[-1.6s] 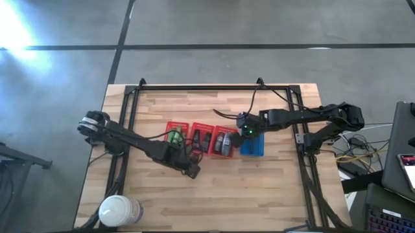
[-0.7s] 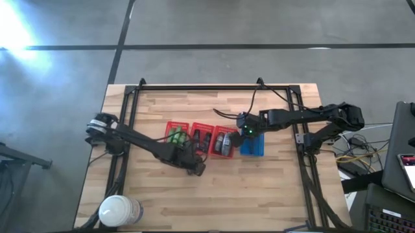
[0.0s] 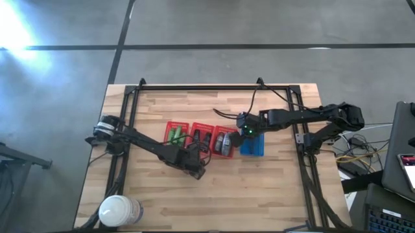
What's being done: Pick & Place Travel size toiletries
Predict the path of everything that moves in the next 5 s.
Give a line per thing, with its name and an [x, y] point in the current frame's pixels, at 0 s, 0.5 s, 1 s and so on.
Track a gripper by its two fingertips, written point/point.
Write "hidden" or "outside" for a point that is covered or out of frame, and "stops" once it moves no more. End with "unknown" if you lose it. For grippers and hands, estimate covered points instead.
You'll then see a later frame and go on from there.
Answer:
gray toiletry bottle: hidden hidden [215, 149] [219, 144] [214, 141] [210, 127] [216, 117] [220, 117] stops
robot's left gripper: [193, 161]/[200, 167] [196, 160]/[202, 166] [209, 146]/[212, 156] [215, 140]/[218, 149] [210, 141]/[215, 149] [205, 116]/[211, 117] [219, 114]/[223, 114] stops
robot's right gripper: [232, 141]/[241, 136] [232, 142]/[241, 137] [223, 146]/[230, 141] [218, 146]/[223, 143] [218, 139]/[225, 135] [228, 134]/[238, 128] [220, 134]/[227, 130] [218, 133]/[224, 129] [217, 131]/[222, 127] stops

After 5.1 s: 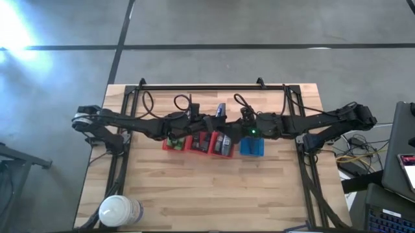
gray toiletry bottle: [220, 116] [220, 115] [220, 116] [220, 116] [220, 116] [224, 119] [222, 137] [220, 138] [219, 139] stops
robot's left gripper: [221, 113]/[224, 114] [221, 113]/[224, 113] [221, 113]/[224, 114] [221, 113]/[225, 114] [222, 114]/[225, 115] [213, 120]/[219, 124] [200, 118]/[207, 124] [200, 119]/[207, 125] [198, 122]/[205, 129] [188, 131]/[195, 140] [170, 130]/[177, 138]
robot's right gripper: [217, 128]/[221, 125] [212, 129]/[218, 126] [215, 129]/[220, 125] [215, 127]/[219, 124] [215, 127]/[219, 125] [219, 130]/[223, 128] [217, 143]/[223, 142] [216, 148]/[222, 149] [215, 146]/[223, 147] [215, 144]/[224, 144] [232, 145]/[236, 137]

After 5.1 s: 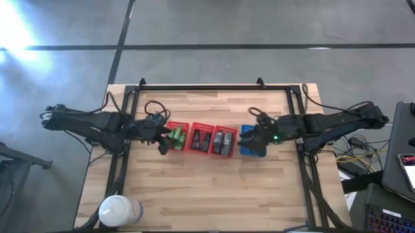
robot's left gripper: [171, 130]/[178, 139] [181, 134]/[183, 146] [167, 118]/[169, 128] [164, 125]/[165, 132] [165, 128]/[166, 135] [164, 129]/[162, 136] [164, 130]/[163, 137] stops
robot's right gripper: [236, 143]/[239, 137] [245, 147]/[243, 141] [255, 138]/[252, 133] [253, 136]/[251, 131] [252, 139]/[251, 135] [256, 146]/[251, 137] [256, 150]/[252, 137] [257, 151]/[252, 137] [257, 150]/[252, 138] [265, 146]/[259, 135] [271, 146]/[267, 134]

